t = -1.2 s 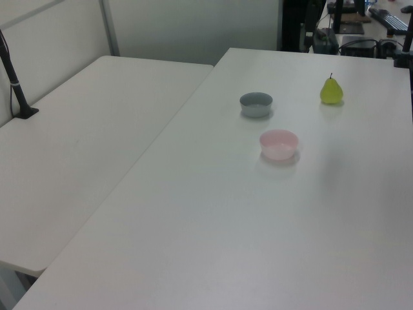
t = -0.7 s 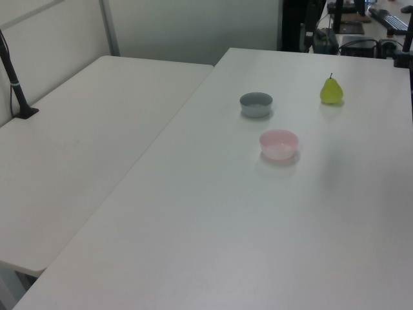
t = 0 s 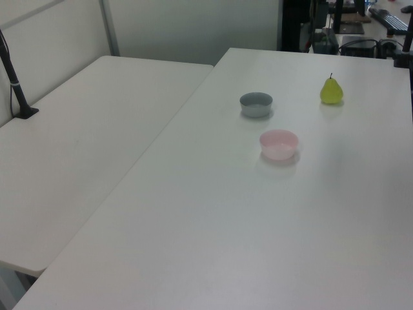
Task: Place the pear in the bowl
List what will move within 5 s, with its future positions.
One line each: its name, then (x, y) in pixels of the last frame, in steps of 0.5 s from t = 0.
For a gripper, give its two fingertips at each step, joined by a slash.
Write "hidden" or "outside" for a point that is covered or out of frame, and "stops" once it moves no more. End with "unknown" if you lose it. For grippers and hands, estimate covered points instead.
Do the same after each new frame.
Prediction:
green pear: (332, 92) (332, 92) (332, 92) (332, 92) (332, 92) (332, 92) (331, 92) (332, 89) (332, 75) (326, 51) (314, 47)
gripper: (313, 32)/(315, 42) (329, 28)/(336, 37) (335, 40)/(338, 50) (335, 51)/(335, 63) (333, 63)/(333, 76) (334, 73)/(334, 86) (332, 83)/(333, 96) (332, 86)/(333, 96) (335, 69)/(335, 78) (328, 46)/(328, 53) (317, 35)/(317, 43)

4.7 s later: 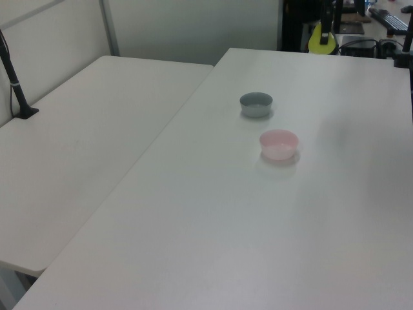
green pear: (322, 41) (308, 53) (294, 86) (284, 112) (279, 130) (281, 136) stops
gripper: (324, 37)/(324, 45) (309, 48)/(309, 55) (297, 83)/(296, 92) (285, 107)/(284, 118) (280, 124)/(279, 136) (281, 130)/(280, 142) (282, 123)/(279, 141) (288, 101)/(283, 119) (308, 68)/(300, 84) (315, 51)/(305, 62) (312, 47)/(309, 55)

